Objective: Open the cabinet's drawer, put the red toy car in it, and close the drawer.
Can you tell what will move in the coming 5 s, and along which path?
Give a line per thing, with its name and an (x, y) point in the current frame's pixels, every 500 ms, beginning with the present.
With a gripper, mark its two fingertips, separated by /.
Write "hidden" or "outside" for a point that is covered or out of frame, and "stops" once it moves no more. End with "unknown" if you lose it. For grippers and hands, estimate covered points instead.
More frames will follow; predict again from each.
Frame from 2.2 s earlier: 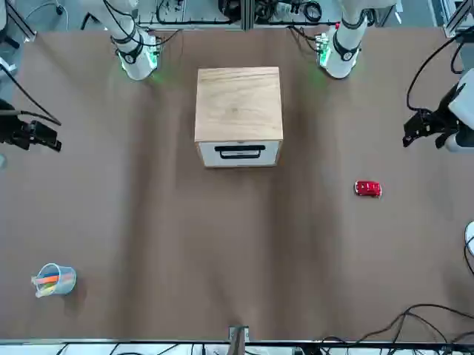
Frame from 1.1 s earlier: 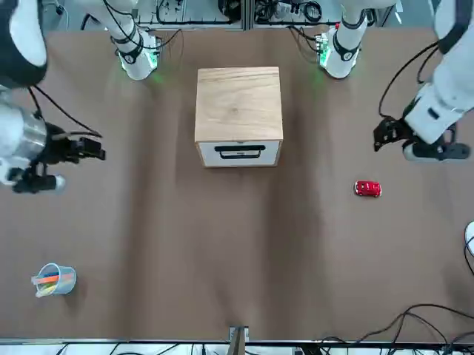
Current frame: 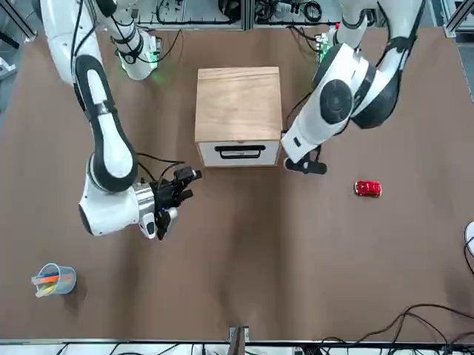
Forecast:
left gripper: (201, 174)/(193, 194) (211, 171)/(205, 189) (220, 167)/(217, 181) (226, 158)/(223, 172) (232, 148)/(229, 163) (235, 142)/(232, 157) (233, 139)/(230, 157) (233, 138)/(230, 156) (233, 140)/(230, 156) (233, 144)/(230, 158) (233, 148)/(230, 160)
right gripper: (287, 164)/(286, 155) (273, 159)/(272, 148) (265, 152)/(265, 141) stops

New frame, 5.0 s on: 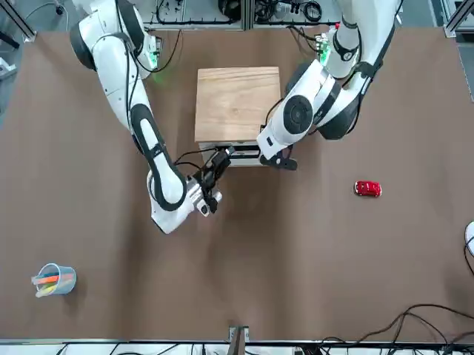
wooden drawer with white front and black handle: (239, 120) (239, 120) (239, 120) (239, 120) (239, 120) (239, 122) (239, 126) (239, 130) (239, 135) (239, 141) (240, 145)
left gripper: (233, 148)/(230, 160) (234, 149)/(231, 159) (235, 151)/(233, 157) (235, 152)/(233, 156) (235, 152)/(233, 156) (236, 154)/(233, 158) (236, 159)/(233, 163) (236, 163)/(234, 168) (236, 168)/(234, 173) (236, 174)/(235, 179) (236, 180)/(235, 184)

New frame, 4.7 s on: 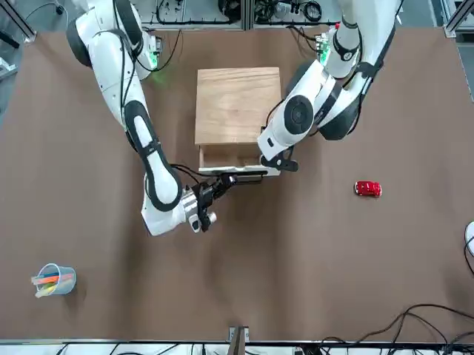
wooden drawer with white front and black handle: (239, 143) (240, 147) (241, 157) (241, 163) stops
left gripper: (236, 177)/(235, 181) (236, 182)/(235, 186) (237, 192)/(236, 197) (237, 202)/(236, 206) (234, 211)/(232, 218) (226, 220)/(220, 231) (196, 212)/(190, 224) (165, 202)/(157, 213) (124, 186)/(111, 195) (93, 181)/(90, 188) (81, 186)/(80, 192)
right gripper: (266, 153)/(266, 142) (266, 153)/(266, 142) (266, 153)/(266, 142) (265, 152)/(265, 141) (270, 156)/(270, 145) (284, 169)/(281, 155) (319, 180)/(316, 171) (351, 195)/(348, 186) (373, 197)/(373, 180) (376, 201)/(374, 175) (373, 203)/(369, 177)

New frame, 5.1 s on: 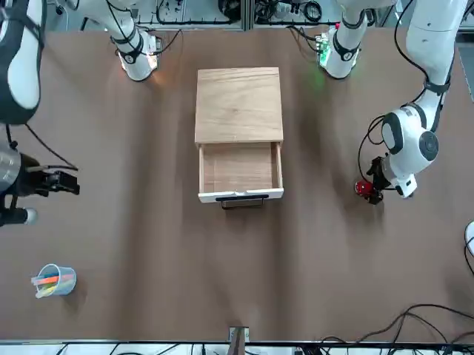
red toy car: (368, 189) (368, 189) (360, 195) (327, 192) (290, 170) (262, 164) (252, 166) stops
left gripper: (79, 187)/(78, 194) (58, 149)/(56, 155) (67, 148)/(64, 155) (92, 155)/(90, 162) (113, 169)/(113, 176) (145, 182)/(145, 189) (159, 185)/(159, 192) (168, 188)/(168, 195) (184, 191)/(184, 197) (203, 190)/(202, 197) (212, 192)/(211, 199)
right gripper: (373, 203)/(368, 177) (370, 198)/(367, 181) (361, 204)/(360, 186) (328, 202)/(328, 183) (290, 180)/(290, 161) (262, 174)/(264, 156) (250, 176)/(253, 158) (247, 179)/(251, 160) (250, 184)/(256, 157) (273, 187)/(279, 164) (311, 184)/(316, 165)

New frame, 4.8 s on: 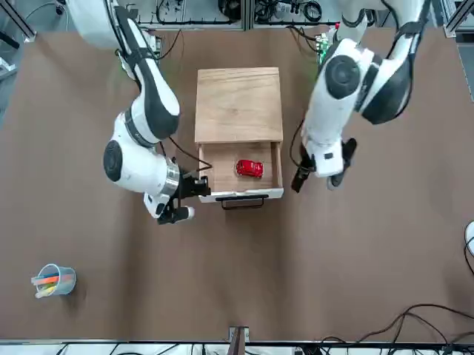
wooden drawer with white front and black handle: (241, 166) (241, 166) (241, 166) (241, 166) (241, 166) (240, 166) (238, 163) (238, 158) (238, 144) (239, 124) (239, 120)
red toy car: (250, 169) (250, 169) (250, 169) (250, 169) (250, 169) (249, 168) (248, 165) (249, 159) (250, 148) hidden hidden
left gripper: (210, 189)/(210, 195) (214, 198)/(213, 205) (217, 207)/(216, 214) (223, 199)/(223, 211) (229, 189)/(228, 205) (230, 185)/(229, 200) (227, 182)/(227, 195) (229, 177)/(227, 189) (231, 166)/(229, 175) (235, 148)/(233, 155) (230, 147)/(227, 153)
right gripper: (295, 192)/(301, 172) (334, 172)/(337, 155) (374, 153)/(373, 139) (390, 149)/(390, 134) (399, 148)/(399, 133) stops

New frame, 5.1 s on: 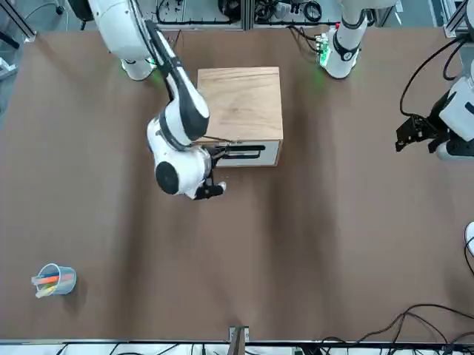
left gripper: (228, 148)/(225, 154) (188, 188)/(186, 195) (153, 211)/(151, 217) (107, 218)/(106, 226) (70, 194)/(67, 201) (47, 158)/(43, 166) (58, 135)/(55, 143) (60, 130)/(57, 138) (60, 130)/(58, 138) (66, 133)/(64, 140) (70, 135)/(68, 142)

